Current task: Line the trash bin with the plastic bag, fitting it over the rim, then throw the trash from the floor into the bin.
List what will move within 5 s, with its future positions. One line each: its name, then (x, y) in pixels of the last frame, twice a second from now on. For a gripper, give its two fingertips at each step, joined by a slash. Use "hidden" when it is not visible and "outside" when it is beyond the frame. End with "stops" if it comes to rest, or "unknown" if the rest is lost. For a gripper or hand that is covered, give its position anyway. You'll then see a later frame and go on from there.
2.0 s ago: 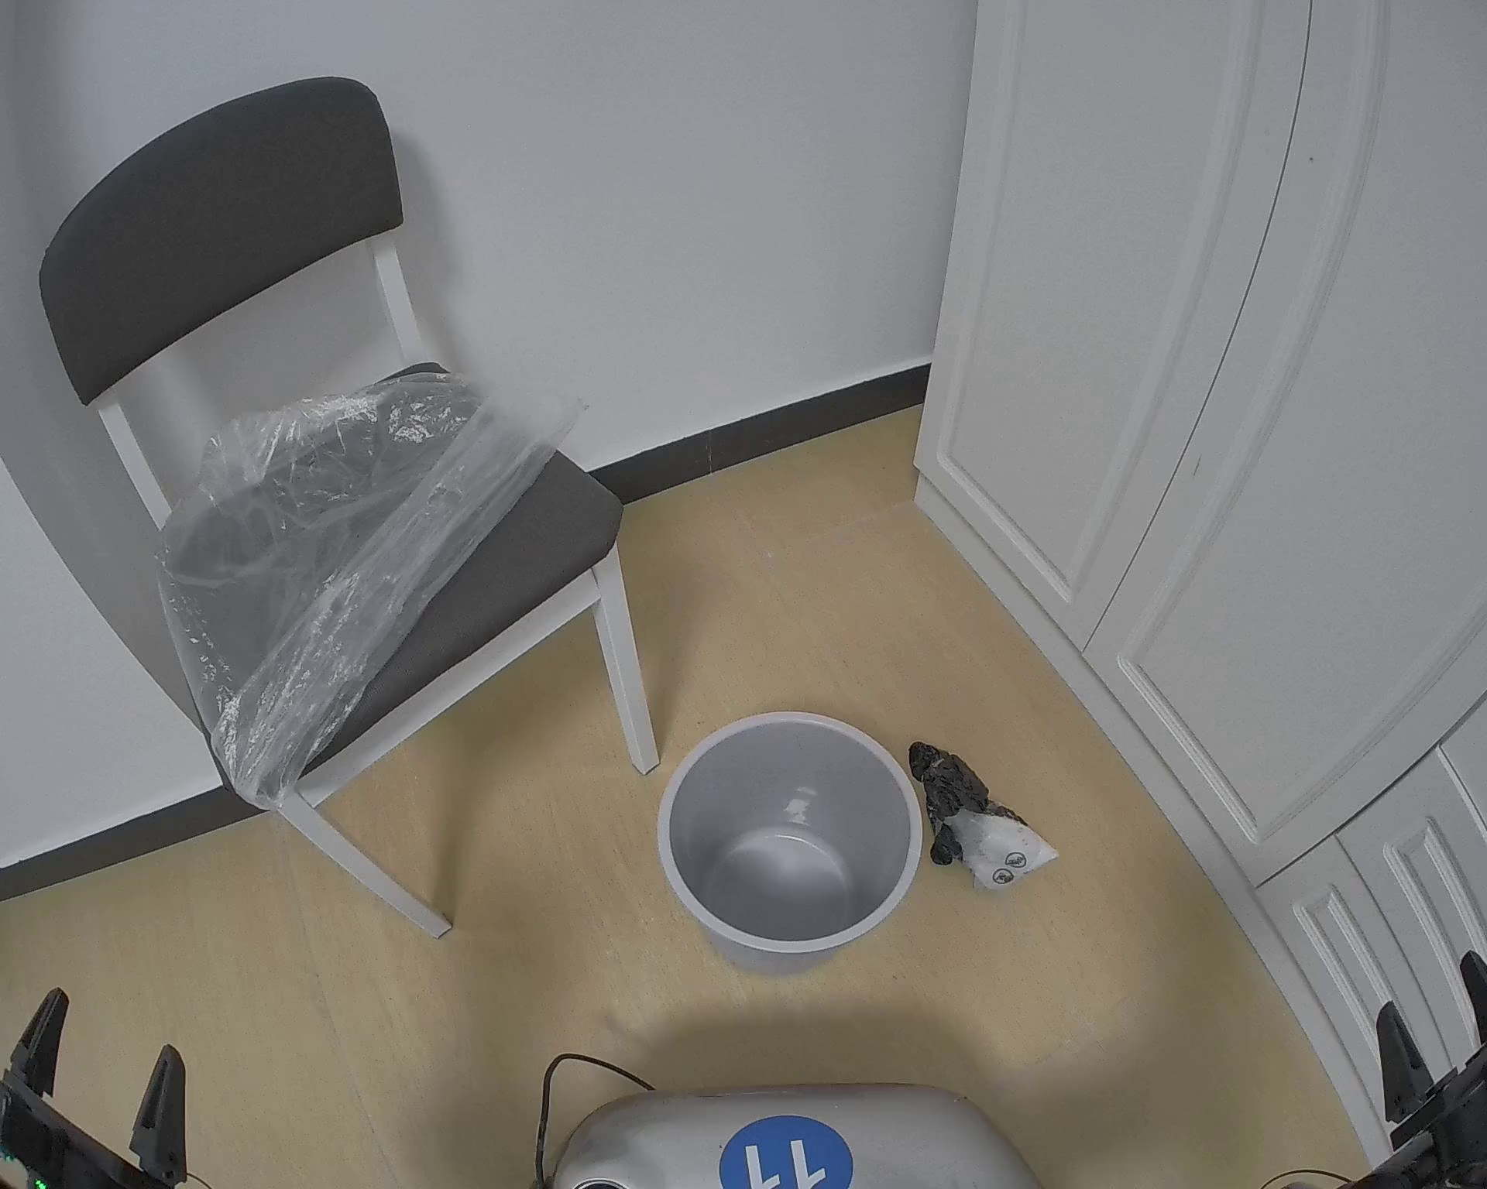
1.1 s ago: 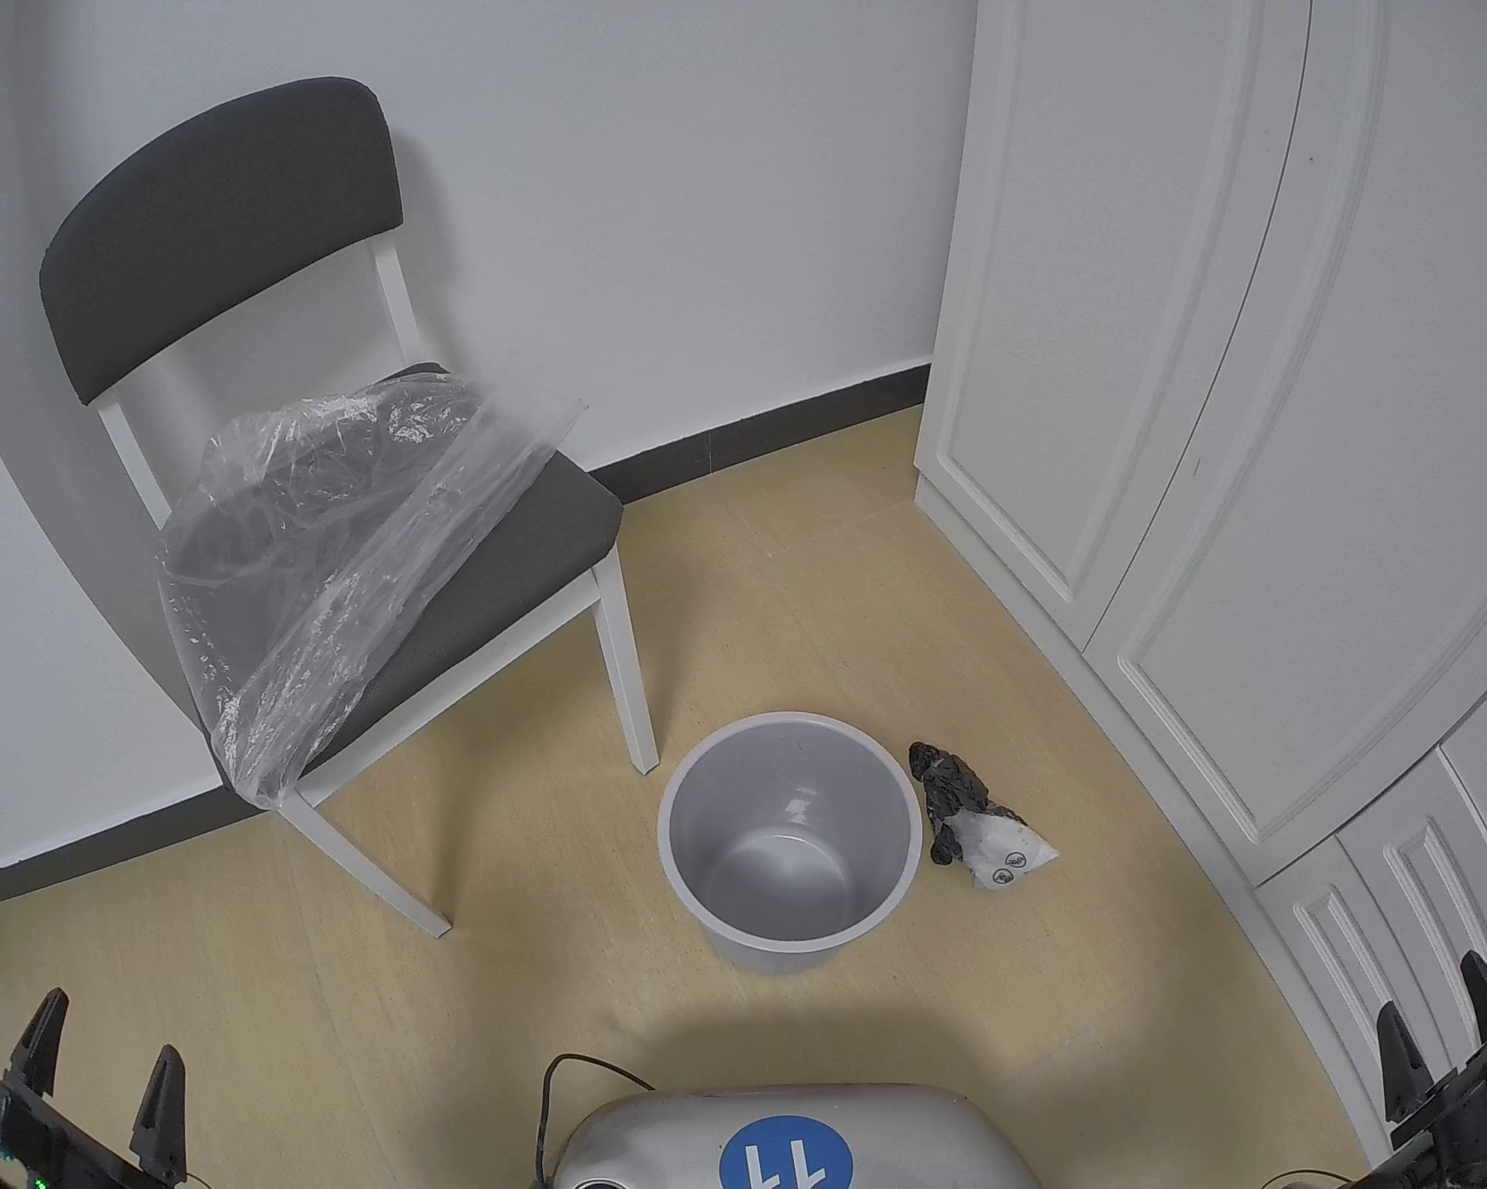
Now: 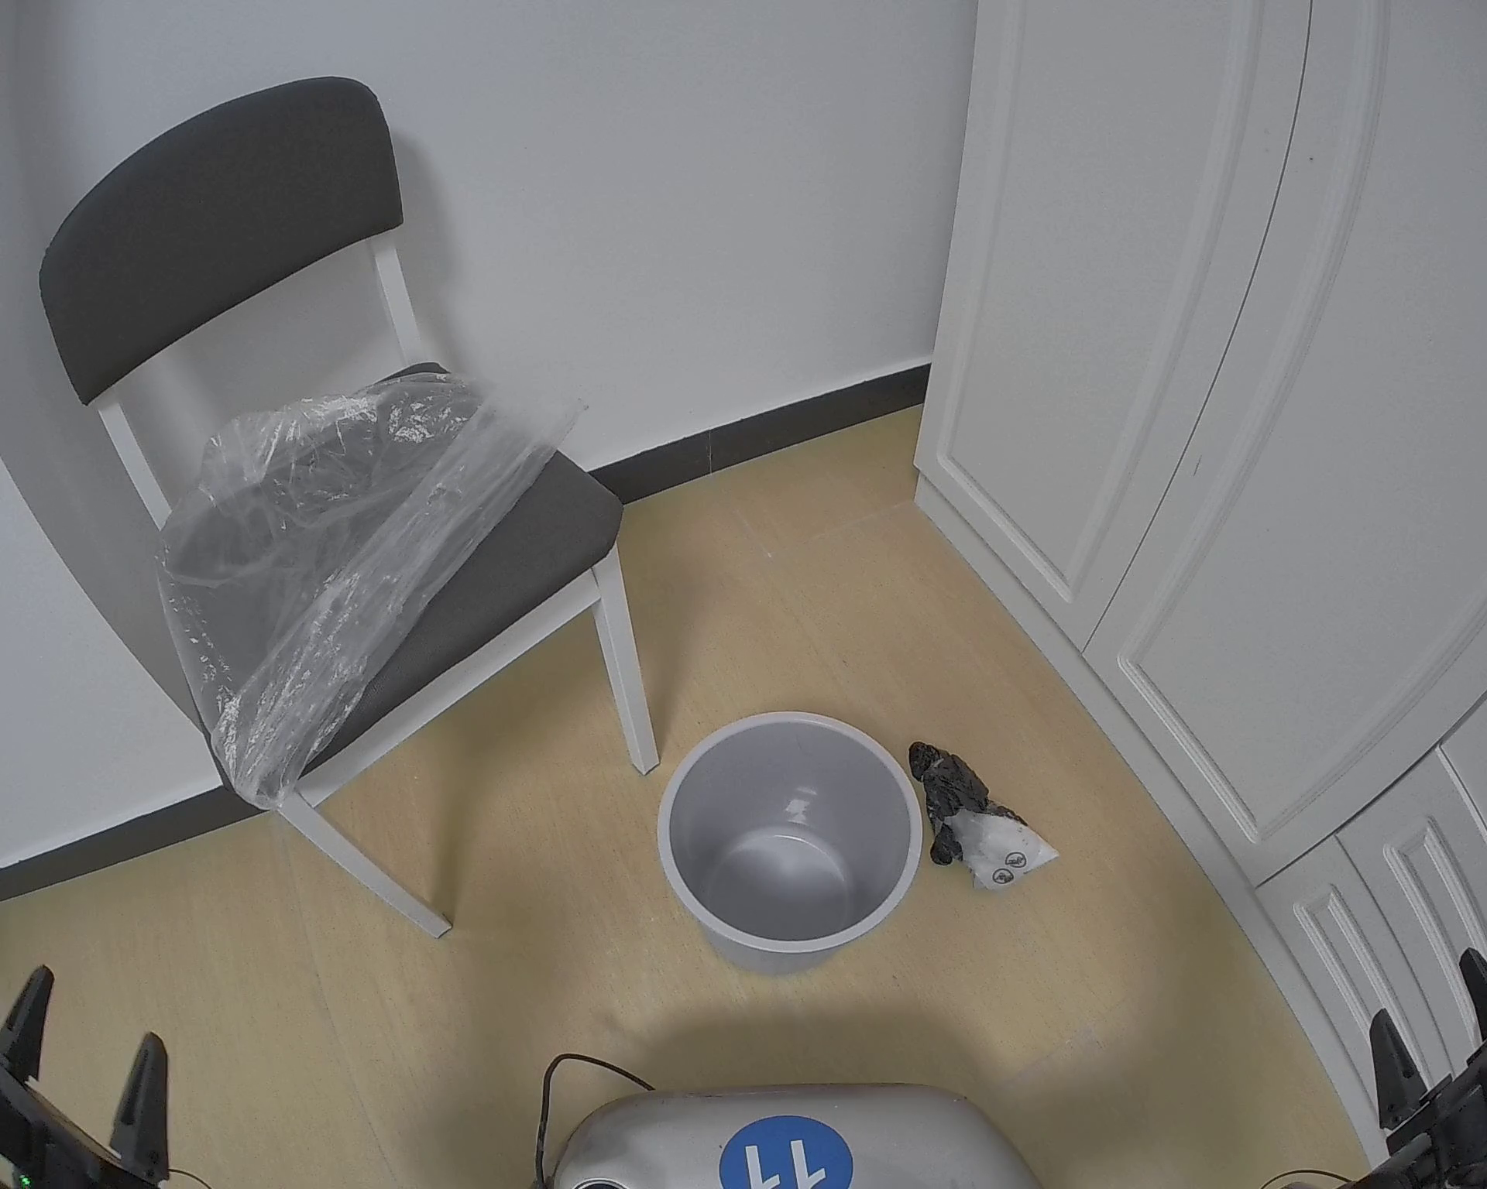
clear plastic bag: (332, 546) (332, 546) (332, 546) (332, 546) (332, 546) (332, 546) (330, 539) (325, 522) (321, 514) stops
robot's left gripper: (50, 973)/(154, 1037) (54, 982)/(165, 1076) (67, 927)/(186, 1017) (105, 788)/(226, 859) (141, 786)/(263, 857) (151, 797)/(270, 877) (166, 737)/(280, 798) (150, 728)/(258, 779) (80, 715)/(182, 750) (103, 709)/(206, 734) (104, 672)/(208, 694)
robot's right gripper: (1382, 1015)/(1464, 956) (1392, 1004)/(1468, 952) outside (1421, 599)/outside (1322, 692)/(1414, 653) (1285, 530)/(1389, 556) (1255, 559)/(1363, 578) (1305, 526)/(1404, 552) stops

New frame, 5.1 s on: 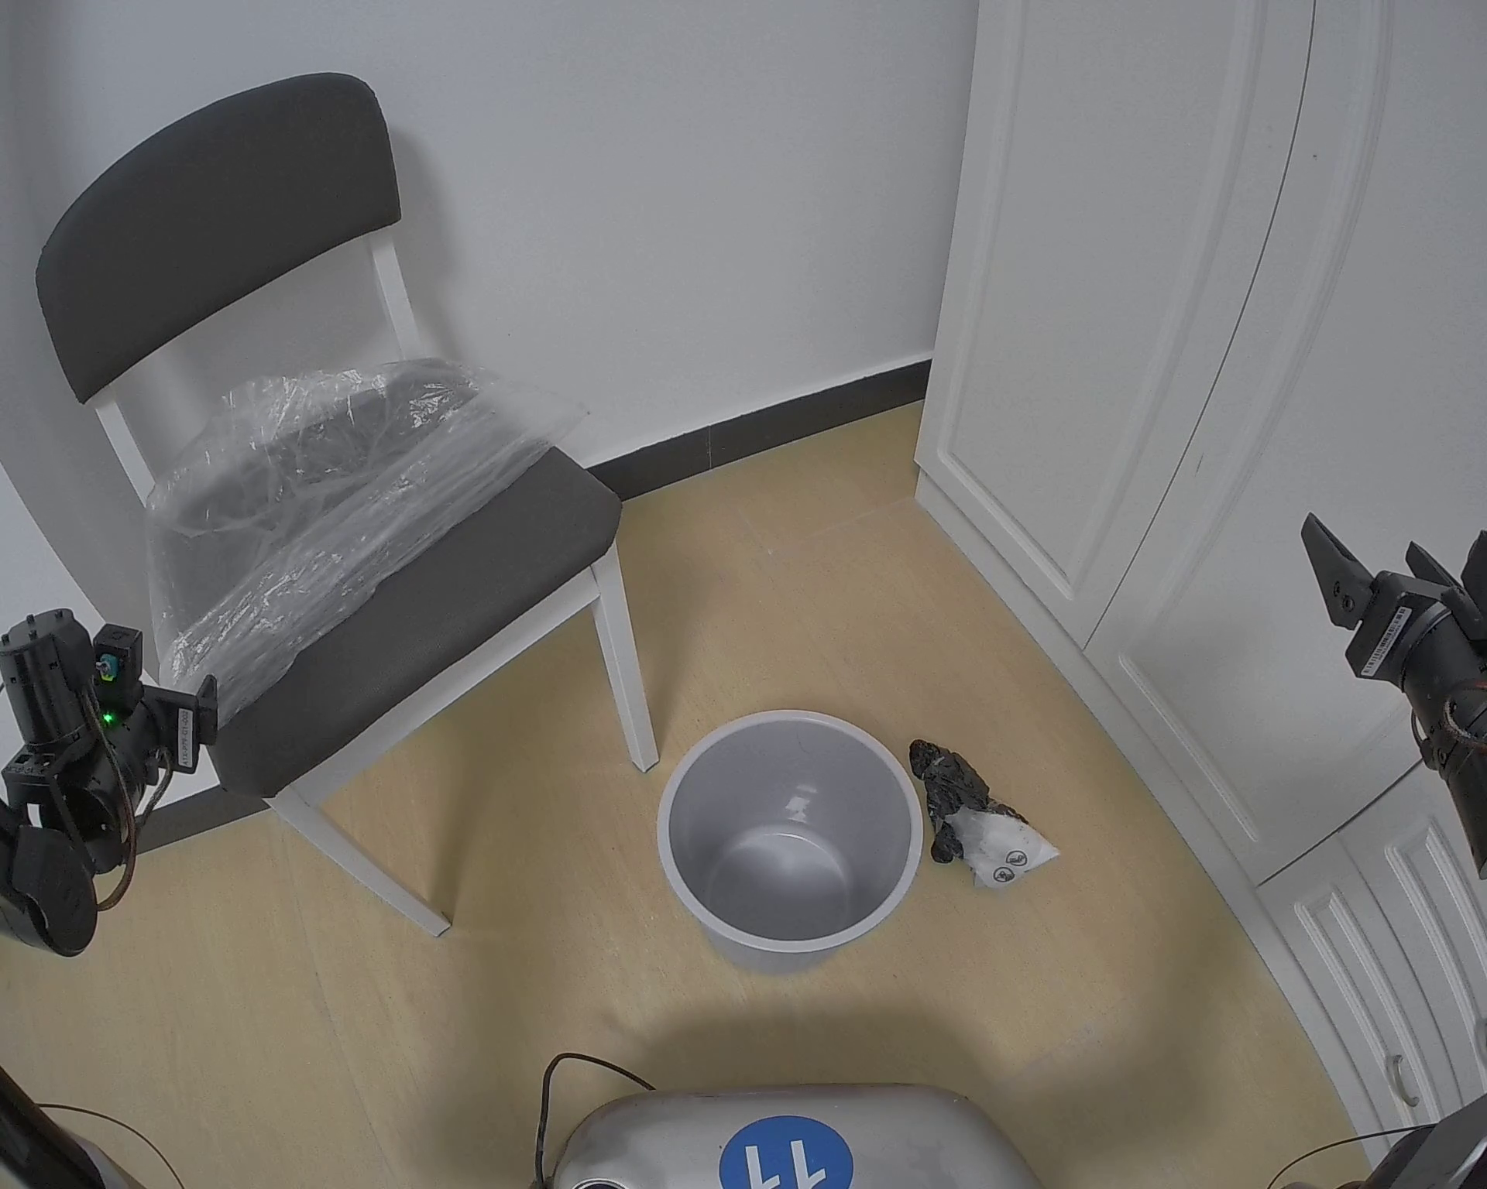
clear plastic bag: (321, 506) (321, 505) (320, 504) (318, 499) (319, 496) (320, 498) (320, 501) (335, 514) (351, 526) (364, 536) (384, 543)
robot's left gripper: (102, 661)/(205, 682) (100, 636)/(203, 668) (111, 664)/(211, 700) (87, 632)/(184, 662) (106, 632)/(172, 650) (171, 647)/(177, 649) (173, 651)/(179, 653) (200, 630)/(206, 631) (284, 618)/(291, 620) (313, 590)/(320, 591) (354, 607)/(362, 607)
robot's right gripper: (1313, 521)/(1410, 549) (1321, 510)/(1417, 541) (1325, 507)/(1419, 537) (1325, 507)/(1419, 537) (1323, 508)/(1417, 538) (1296, 551)/(1390, 559) (1327, 614)/(1422, 598) (1342, 695)/(1434, 662) (1328, 655)/(1413, 631) (1364, 648)/(1450, 629) (1333, 676)/(1417, 645)

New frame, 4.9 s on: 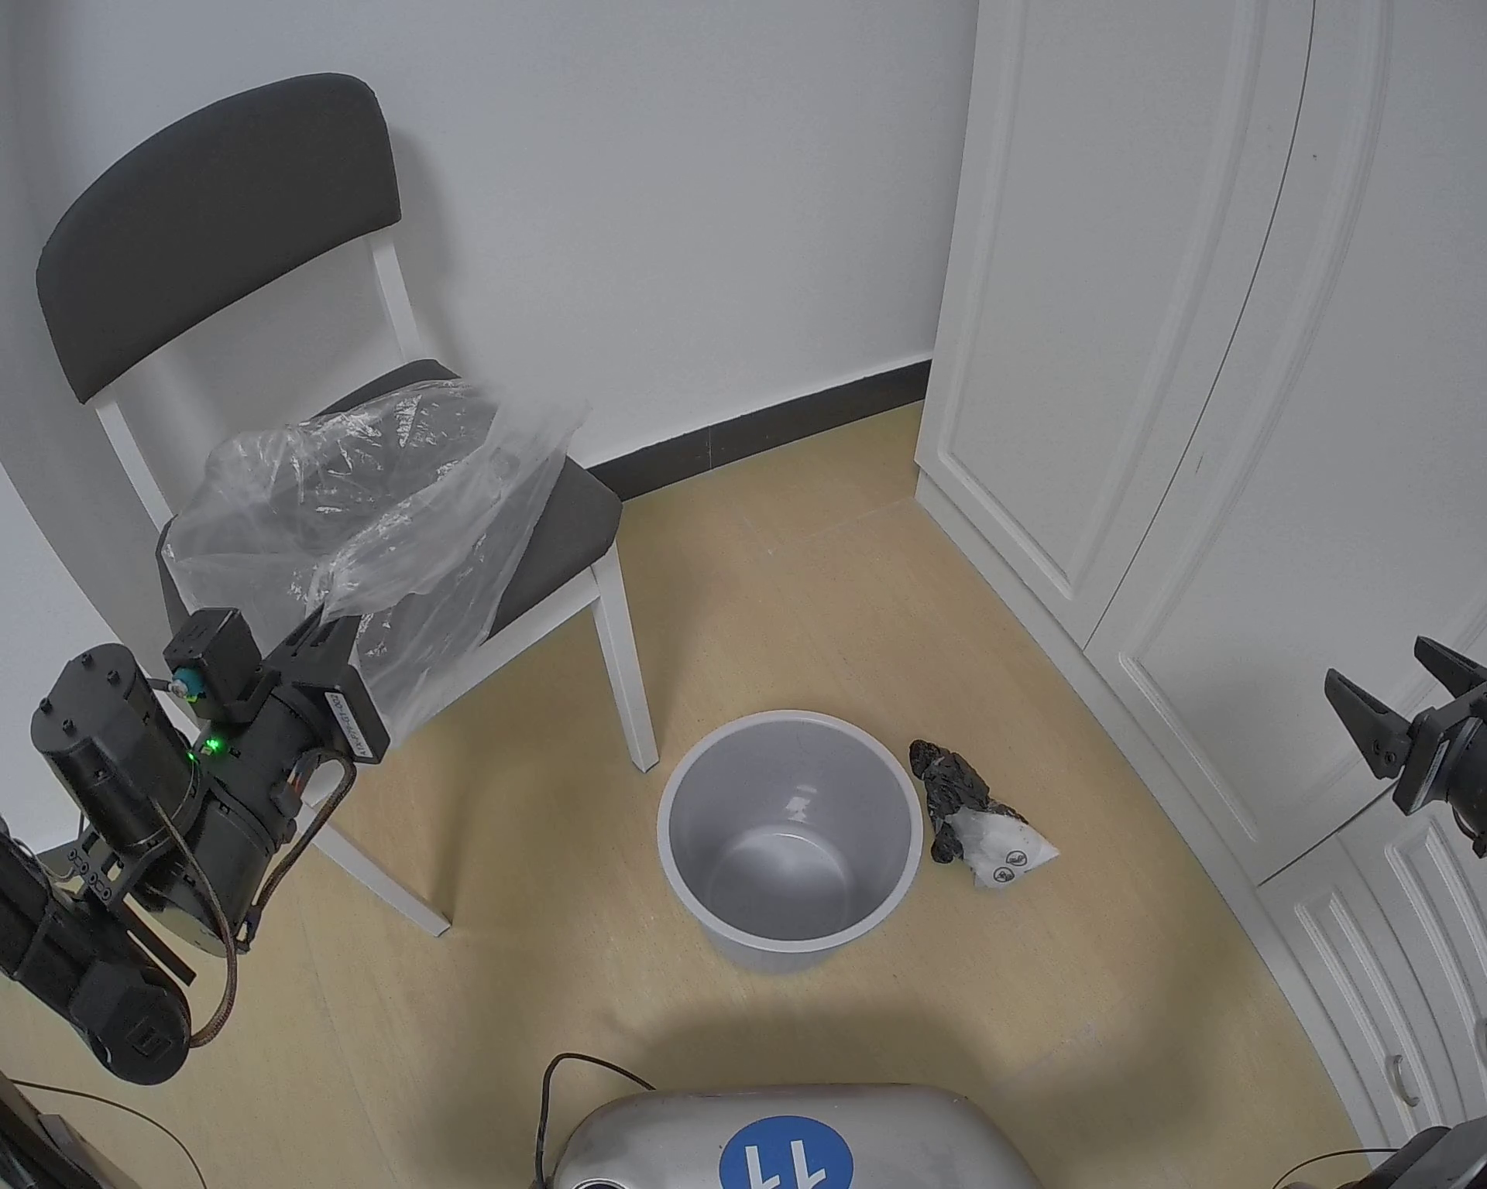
clear plastic bag: (374, 543) (424, 541) (480, 543) (558, 566) (634, 615) (708, 707) (706, 712) (704, 718) (700, 724) (694, 734) (688, 744)
robot's left gripper: (345, 604)/(352, 604) (421, 534)/(429, 534) (483, 475)/(492, 475) (526, 459)/(537, 459) (534, 420)/(545, 421) (536, 412)/(549, 413) (535, 392)/(548, 393) (532, 389)/(544, 389) (532, 392)/(544, 393) (543, 410)/(556, 412) (547, 409)/(560, 411)
robot's right gripper: (1334, 676)/(1418, 644) (1304, 644)/(1376, 636) (1203, 626)/(1276, 633) (1123, 732)/(1205, 712) (1073, 812)/(1162, 775) (1061, 847)/(1153, 803) (1030, 861)/(1128, 820) (1015, 800)/(1117, 768) (1019, 853)/(1123, 807) (1023, 826)/(1130, 773) (1012, 926)/(1121, 848)

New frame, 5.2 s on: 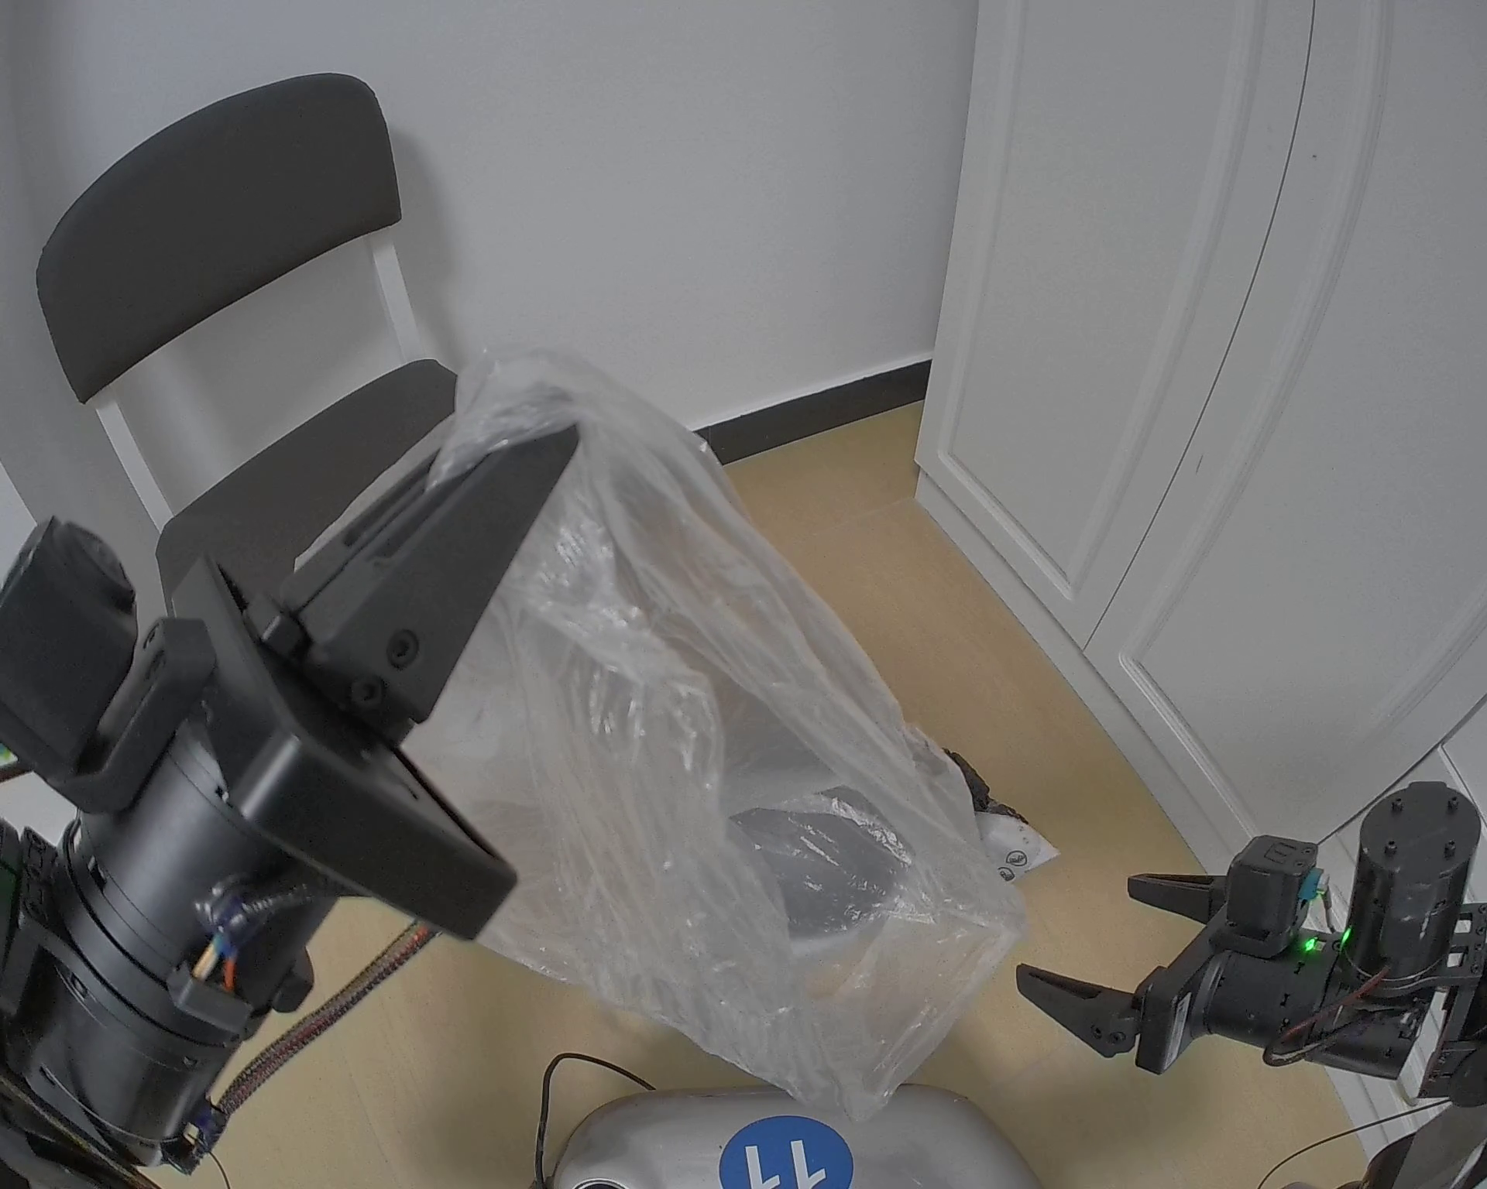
clear plastic bag: (685, 748) (685, 750) (700, 740) (712, 713) (711, 686) (698, 676) (679, 699) (660, 720) (658, 725) (670, 730) (682, 735)
robot's left gripper: (550, 411)/(563, 412) (548, 387)/(561, 387) (551, 389)/(564, 390) (550, 390)/(563, 390) (540, 379)/(553, 380) (530, 371)/(543, 372) (538, 376)/(550, 376) stops
robot's right gripper: (1025, 969)/(1132, 884) (1035, 977)/(1138, 884) (1020, 985)/(1125, 896) (998, 895)/(1106, 838) (1034, 857)/(1137, 820) (1061, 844)/(1159, 811) (1003, 864)/(1104, 824) (952, 878)/(1052, 844) (944, 888)/(1044, 854) (931, 927)/(1031, 885) (928, 939)/(1029, 895)

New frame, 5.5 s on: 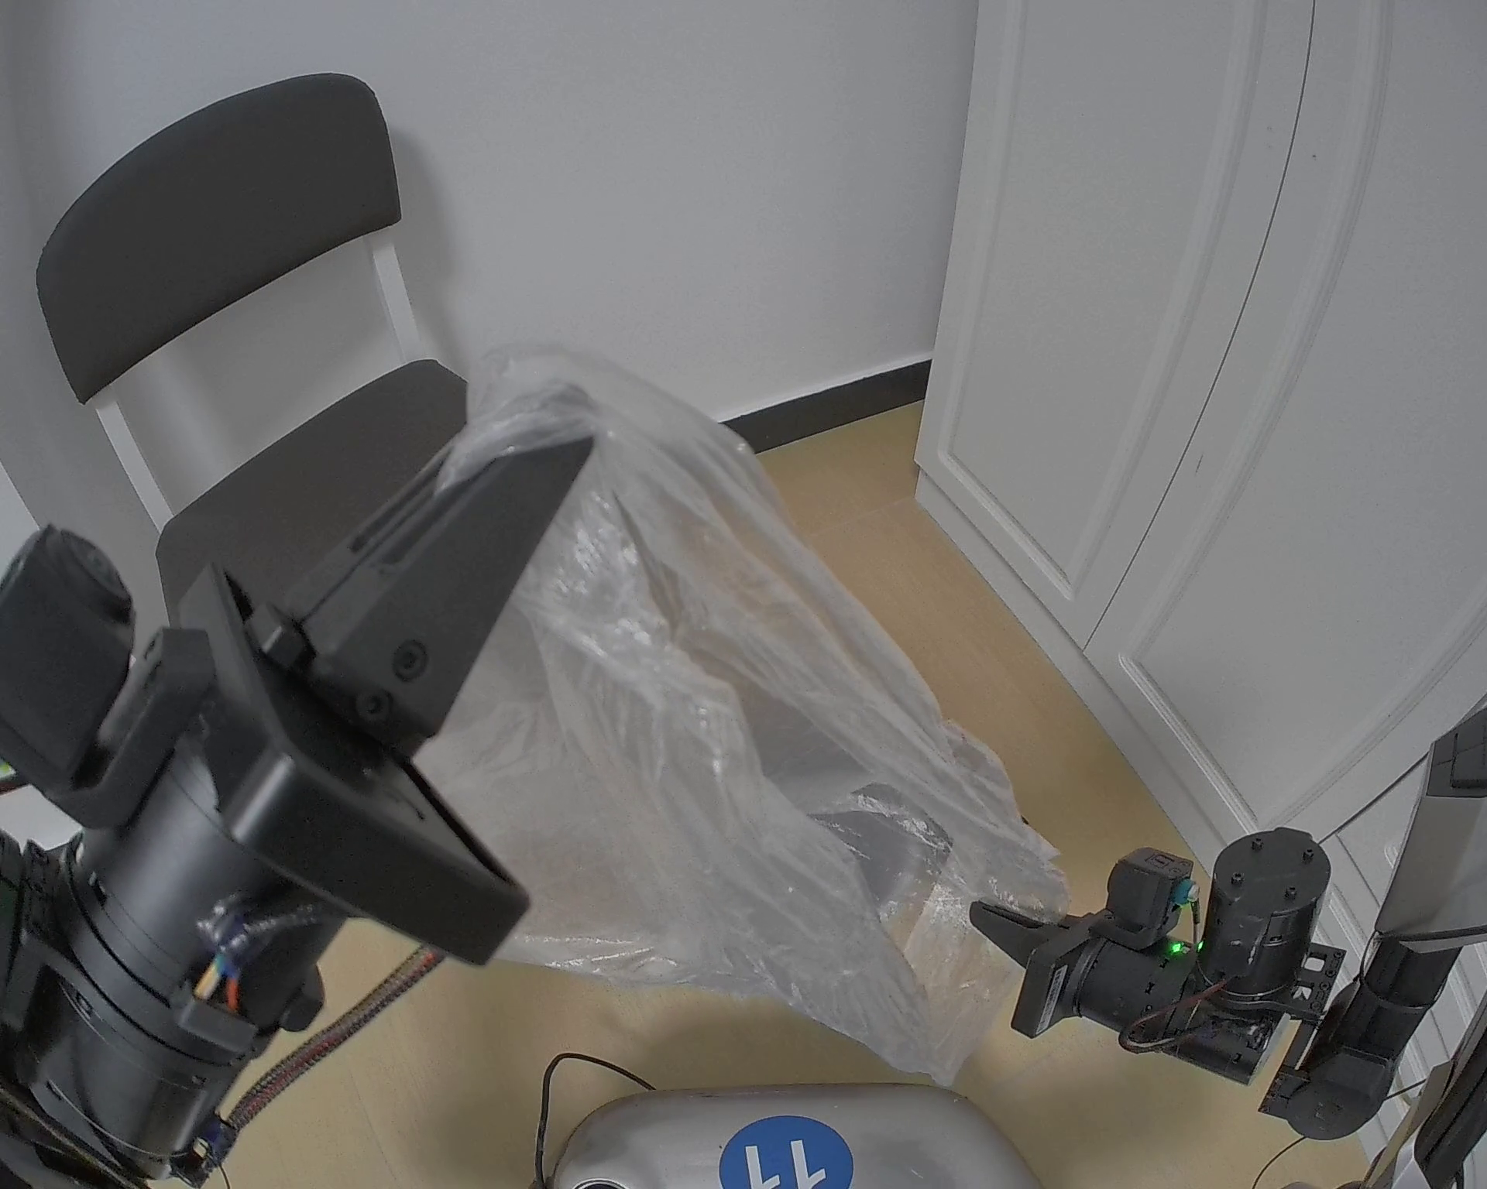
clear plastic bag: (695, 741) (776, 752) (876, 820) (892, 821) (881, 826) (867, 832) (848, 824) stops
robot's left gripper: (568, 411)/(581, 412) (619, 525)/(632, 529) (623, 653)/(634, 657) (481, 756)/(489, 761) (474, 779)/(483, 784) (456, 769)/(464, 774) (436, 749)/(444, 754) (421, 740)/(428, 744) (410, 736)/(418, 741) (400, 728)/(408, 733) (419, 745)/(426, 749)
robot's right gripper: (976, 910)/(981, 908) (977, 826)/(983, 823) (1100, 815)/(1105, 812) (1254, 711)/(1258, 708) (1250, 714)/(1254, 711) (1256, 731)/(1261, 728) (1267, 745)/(1271, 741) (1279, 749)/(1283, 745) (1286, 747)/(1290, 743) stops

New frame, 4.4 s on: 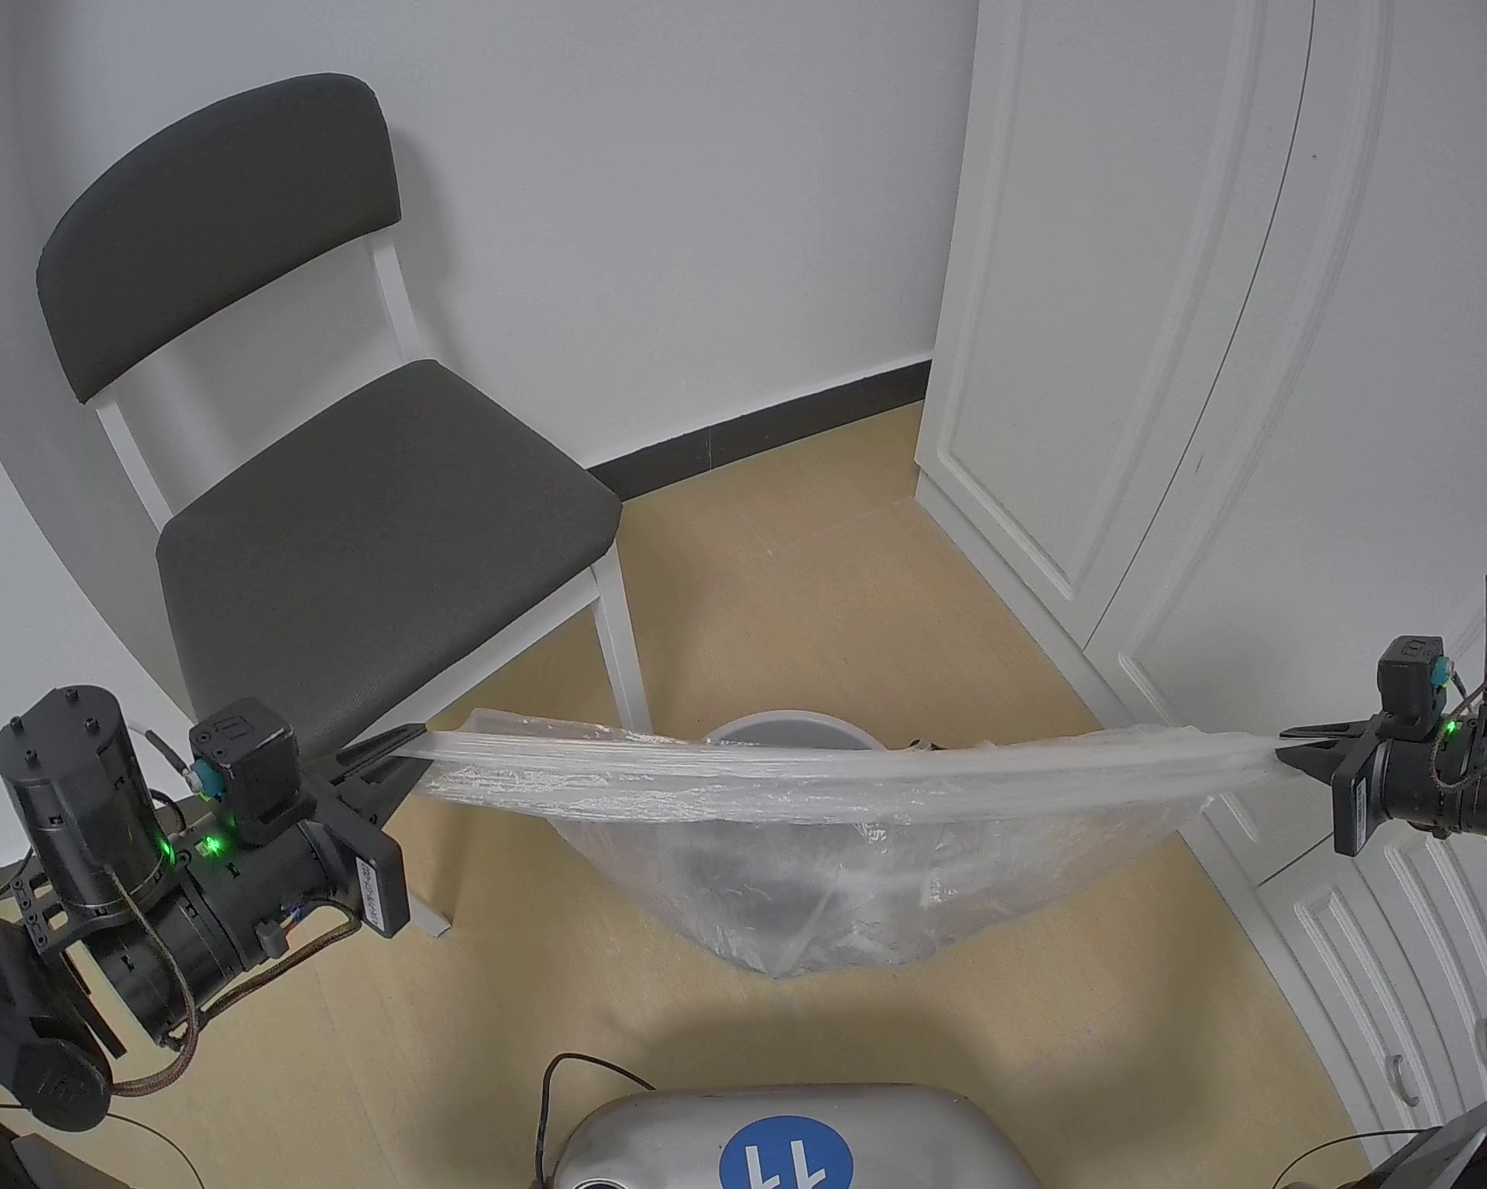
clear plastic bag: (843, 827) (846, 820) (876, 864) (878, 929) (842, 932) (815, 904) (798, 840) (772, 824) (771, 840) (793, 851) (804, 859)
robot's left gripper: (401, 729)/(408, 733) (409, 735)/(416, 740) (481, 791)/(489, 797) (576, 835)/(584, 842) (672, 756)/(681, 763) (771, 750)/(781, 754) (754, 644)/(762, 645) (728, 636)/(735, 637) (720, 652)/(727, 652) (724, 668)/(731, 668) (723, 678)/(730, 677)
robot's right gripper: (1296, 743)/(1300, 739) (1295, 744)/(1299, 739) (1253, 772)/(1257, 767) (1177, 837)/(1181, 831) (1041, 874)/(1045, 867) (931, 851)/(936, 845) (885, 781)/(891, 777) (852, 787)/(858, 783) (880, 785)/(886, 782) (914, 793)/(920, 790) (931, 788)/(937, 785)

